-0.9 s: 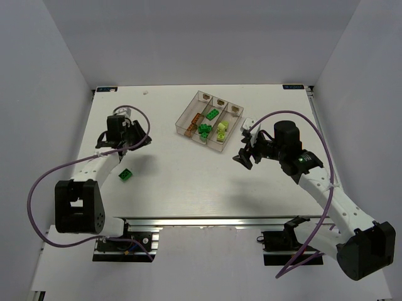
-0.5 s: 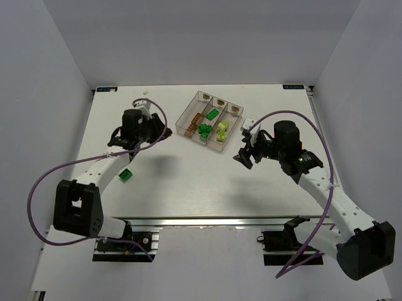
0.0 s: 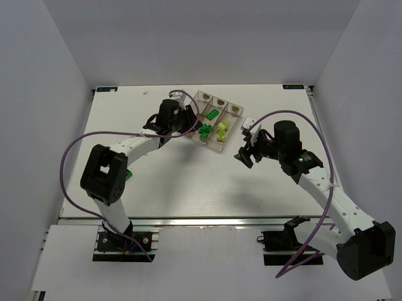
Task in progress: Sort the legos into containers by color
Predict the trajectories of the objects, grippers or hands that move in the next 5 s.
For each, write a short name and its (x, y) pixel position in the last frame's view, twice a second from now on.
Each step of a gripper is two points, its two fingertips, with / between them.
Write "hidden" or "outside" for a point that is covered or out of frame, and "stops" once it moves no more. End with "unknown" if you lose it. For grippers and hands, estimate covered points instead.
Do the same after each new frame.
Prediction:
green lego brick: (126, 175) hidden hidden hidden (126, 175) (126, 175) (126, 175) (127, 175) (127, 175) (128, 175) (146, 160)
robot's left gripper: (195, 125)/(201, 124) (204, 118)/(211, 117) (203, 119)/(211, 117) (195, 121)/(206, 119) (147, 146)/(166, 139) (122, 164)/(140, 153) (116, 170)/(132, 159) (116, 177)/(130, 168) (117, 178)/(131, 170) (121, 177)/(131, 171) (143, 162)/(152, 156)

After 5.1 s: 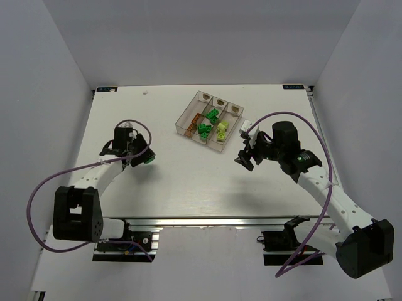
green lego brick: (148, 158) hidden hidden (207, 127) (207, 127) (207, 131) stops
robot's left gripper: (145, 160)/(154, 154) (179, 130)/(189, 128) (198, 121)/(209, 121) (201, 120)/(212, 120) (199, 120)/(211, 120) (196, 123)/(211, 124) (182, 128)/(201, 132) (172, 128)/(192, 132) (165, 123)/(186, 127) stops
robot's right gripper: (235, 159)/(243, 143) (235, 159)/(243, 143) (234, 160)/(243, 144) (234, 160)/(243, 144) (234, 160)/(243, 144) (234, 161)/(243, 144) (240, 149)/(253, 135) (252, 136)/(268, 127) (256, 134)/(273, 128) stops

